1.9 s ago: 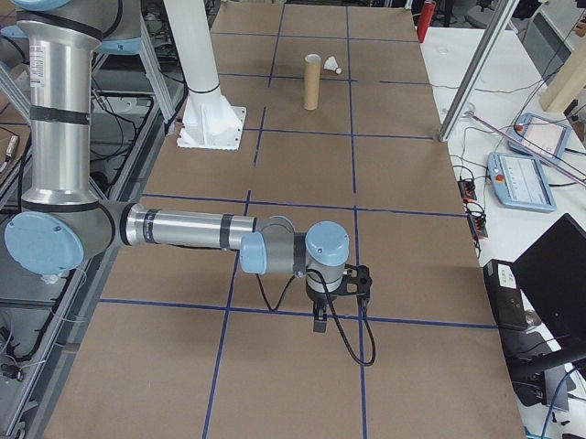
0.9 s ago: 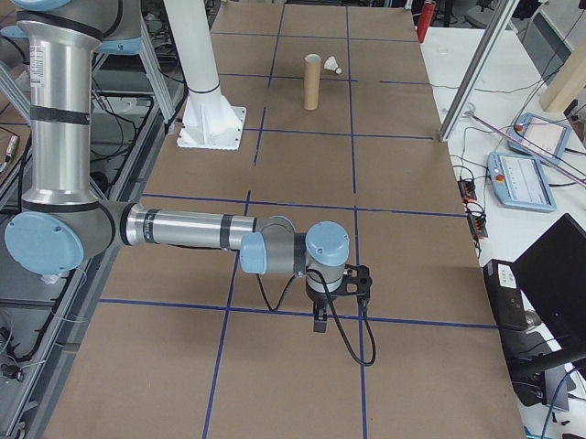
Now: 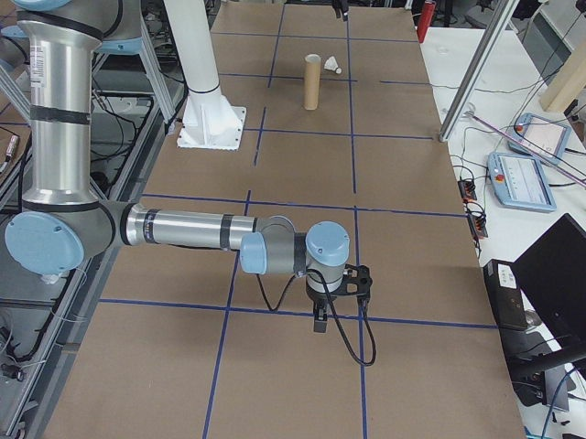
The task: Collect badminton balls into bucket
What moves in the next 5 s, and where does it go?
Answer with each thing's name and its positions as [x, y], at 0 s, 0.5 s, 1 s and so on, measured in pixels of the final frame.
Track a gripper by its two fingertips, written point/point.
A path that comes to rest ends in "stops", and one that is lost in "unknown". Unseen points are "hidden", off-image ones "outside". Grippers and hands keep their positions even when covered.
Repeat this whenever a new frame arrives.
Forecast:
white shuttlecock: [332, 65] [332, 65] [332, 65] [332, 65] [332, 65] [332, 65] [332, 66] [329, 59] [326, 48] [330, 36] [335, 24]
right gripper: [338, 18]/[346, 20] [332, 32]/[341, 32] [326, 45]/[336, 44] [324, 55]/[334, 53] [325, 61]/[336, 58] [327, 64]/[336, 62] [329, 64]/[334, 62] [328, 57]/[331, 55] [325, 48]/[328, 46] [329, 35]/[331, 34] [332, 23]/[335, 22]

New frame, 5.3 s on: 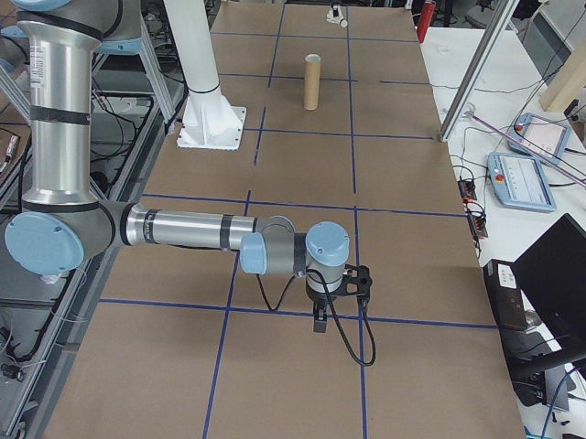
white shuttlecock: [337, 16] [345, 9] [342, 10] [331, 17] [321, 25] [321, 32] [322, 35] [321, 36] [320, 37] [319, 40] [317, 44]
right gripper: [334, 16]/[337, 16] [342, 9]/[345, 8] [339, 10]/[342, 10] [328, 18]/[331, 17] [316, 26]/[320, 24] [315, 34]/[319, 32] [316, 38]/[320, 36] [316, 39]/[320, 36] [317, 39]/[320, 36] [316, 42]/[320, 39] [315, 45]/[318, 42]

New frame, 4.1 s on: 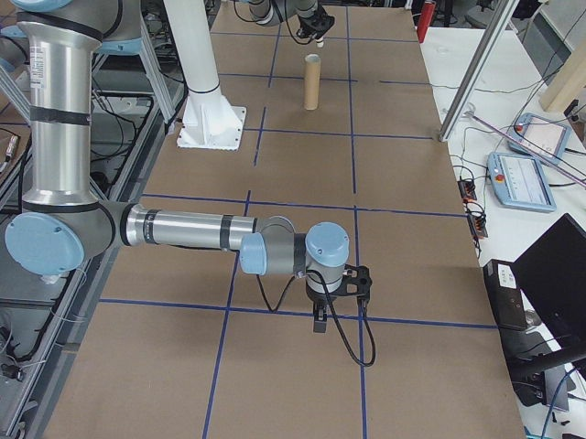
white shuttlecock: [320, 37] [318, 41] [317, 45] [316, 48] [313, 55] stops
right gripper: [317, 39]/[320, 37] [316, 43]/[319, 40] [314, 46]/[318, 43] [313, 49]/[317, 46] [310, 52]/[317, 46] [307, 52]/[314, 45] [306, 47]/[312, 43] [316, 45]/[322, 46] [330, 40]/[334, 39] [344, 35]/[347, 32] [353, 29]/[354, 24]

